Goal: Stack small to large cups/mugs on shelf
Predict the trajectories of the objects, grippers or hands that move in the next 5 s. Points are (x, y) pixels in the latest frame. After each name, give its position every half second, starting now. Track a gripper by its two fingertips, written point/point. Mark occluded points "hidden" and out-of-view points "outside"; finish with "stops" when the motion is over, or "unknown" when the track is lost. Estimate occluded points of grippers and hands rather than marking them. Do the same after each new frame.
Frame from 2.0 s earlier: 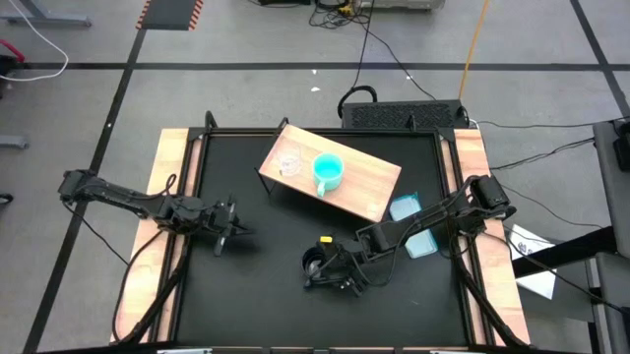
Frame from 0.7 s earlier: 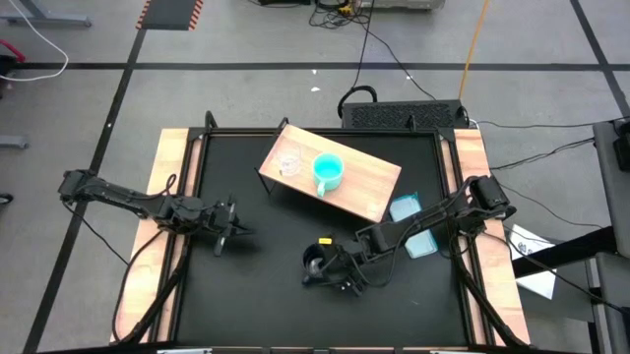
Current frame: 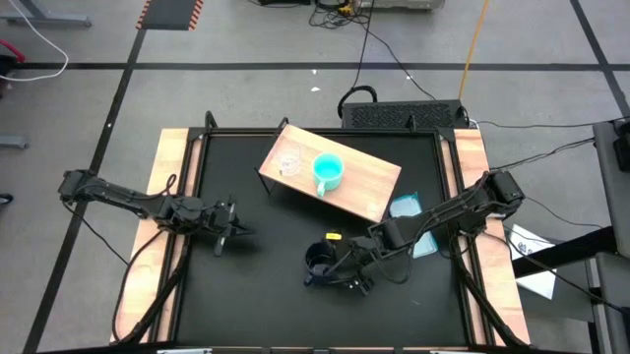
dark navy mug: (321, 263) (323, 265) (329, 251) (334, 244) (336, 243) (341, 233) (345, 222) (348, 215) (354, 205) (357, 193) (359, 192)
right gripper: (319, 275)/(320, 281) (322, 277)/(323, 283) (335, 266)/(336, 272) (345, 260)/(345, 265) (347, 259)/(348, 265) (350, 249)/(351, 255) (351, 239)/(352, 245) (353, 232)/(354, 238) (358, 219)/(359, 225) (358, 205)/(359, 210) (358, 204)/(359, 210)

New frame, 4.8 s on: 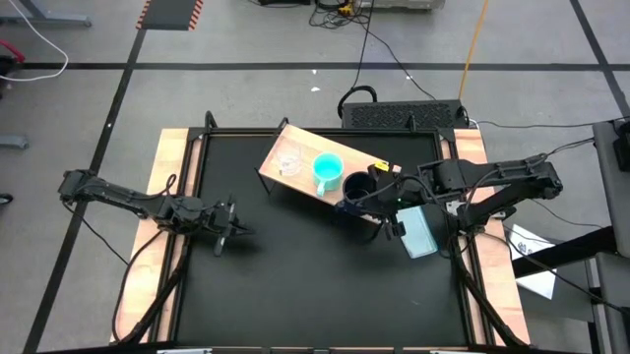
right gripper: (358, 205)/(359, 210) (358, 203)/(359, 209) (357, 203)/(358, 208) (354, 197)/(355, 203) (354, 194)/(355, 200) (355, 195)/(356, 201) (355, 195)/(356, 200) (354, 193)/(356, 199) (354, 192)/(356, 199) (351, 187)/(353, 195) (355, 182)/(357, 191)

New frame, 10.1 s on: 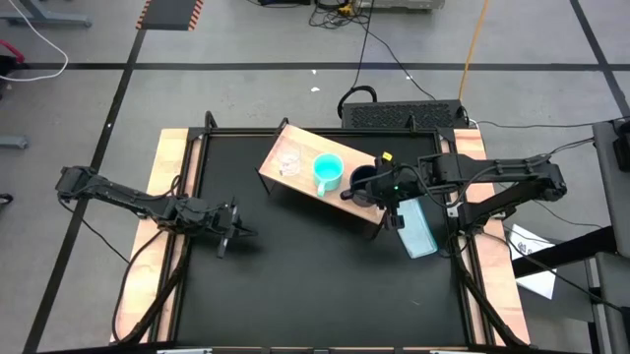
right gripper: (354, 191)/(355, 197) (354, 192)/(355, 198) (354, 192)/(355, 198) (358, 188)/(359, 197) (363, 186)/(365, 195) (382, 182)/(383, 191) (406, 178)/(406, 184) (415, 182)/(415, 186) (410, 199)/(411, 202) (409, 208)/(410, 211) (414, 208)/(415, 211)

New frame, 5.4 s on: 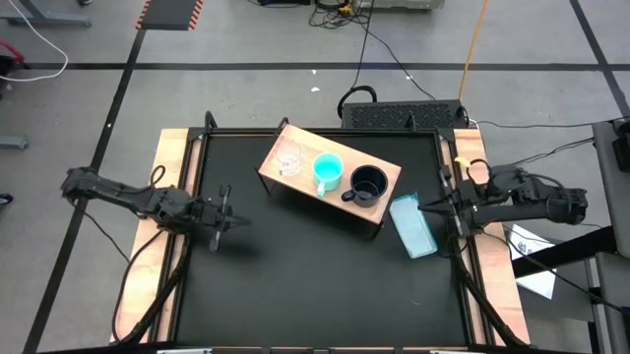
left gripper: (251, 221)/(251, 224) (241, 223)/(241, 225) (241, 227)/(241, 229) (241, 231)/(241, 233) stops

